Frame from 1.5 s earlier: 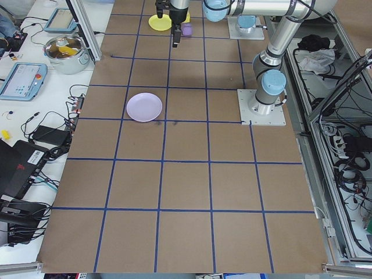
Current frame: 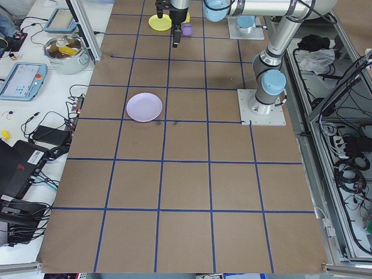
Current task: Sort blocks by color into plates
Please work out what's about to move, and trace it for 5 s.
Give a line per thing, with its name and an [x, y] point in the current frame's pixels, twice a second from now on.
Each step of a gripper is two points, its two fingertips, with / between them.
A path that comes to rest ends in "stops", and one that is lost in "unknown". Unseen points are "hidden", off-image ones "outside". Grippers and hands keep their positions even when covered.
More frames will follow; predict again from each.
yellow block: [185, 17] [185, 17] [185, 17] hidden hidden hidden hidden hidden [162, 20] stops
robot's right gripper: [184, 11]/[182, 5] [186, 16]/[184, 9] [186, 18]/[185, 13] [186, 17]/[186, 17] [184, 12]/[184, 12] outside [171, 4]/[171, 4] [165, 11]/[165, 8] [164, 17]/[163, 10] [167, 11]/[166, 4] [177, 11]/[176, 5]

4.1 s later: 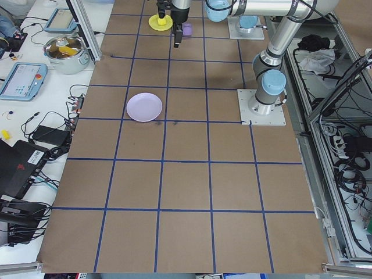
purple block: [187, 30] [187, 30] [187, 30] [187, 30] [187, 30] [186, 29] [184, 26] [181, 23] [182, 31] [182, 38] [183, 51]
robot's left gripper: [176, 47]/[174, 35] [176, 47]/[174, 35] [176, 47]/[174, 35] [176, 48]/[174, 35] [176, 48]/[174, 35] [176, 47]/[174, 35] [176, 47]/[174, 35] [176, 47]/[174, 35] [175, 48]/[173, 35] [174, 53]/[172, 40] [173, 57]/[172, 45]
robot's right gripper: [164, 16]/[163, 9] [168, 10]/[167, 3] [178, 13]/[177, 6] [185, 22]/[184, 16] [189, 30]/[188, 25] [190, 30]/[190, 30] [187, 27]/[187, 27] [184, 22]/[184, 22] [181, 26]/[181, 26] [183, 35]/[183, 35] [187, 53]/[187, 53]

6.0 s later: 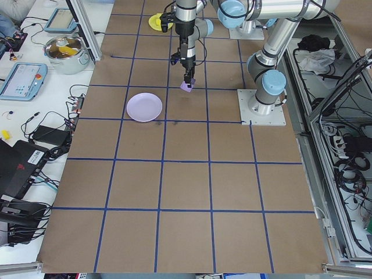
purple block: [188, 85] [186, 89] [185, 93] stops
robot's left gripper: [182, 63]/[182, 51] [184, 67]/[182, 54] [185, 71]/[182, 59] [184, 72]/[181, 59] [180, 74]/[174, 62] [176, 83]/[169, 72] [180, 86]/[171, 79] [183, 87]/[175, 79] [178, 92]/[171, 83] [181, 94]/[175, 84] [184, 97]/[178, 88]
robot's right gripper: [189, 87]/[192, 81] [188, 89]/[192, 81] [185, 81]/[189, 73] [179, 58]/[180, 50] [171, 31]/[171, 23] [167, 2]/outside outside outside outside stops

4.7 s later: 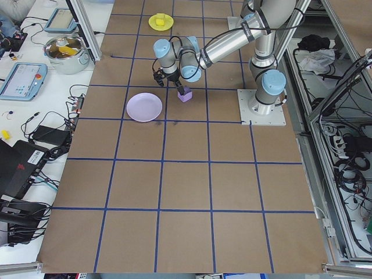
purple block: [185, 94] [185, 95] [185, 95] [184, 95] [168, 98] [152, 100] [143, 102] [138, 105] stops
robot's left gripper: [182, 95]/[176, 85] [185, 97]/[180, 89] [183, 95]/[183, 95] [183, 95]/[183, 95] [167, 93]/[167, 93] [146, 97]/[146, 97] [143, 103]/[143, 100] [134, 109]/[138, 97] [131, 105]/[137, 94] [136, 88]/[141, 77] [155, 50]/[158, 39]

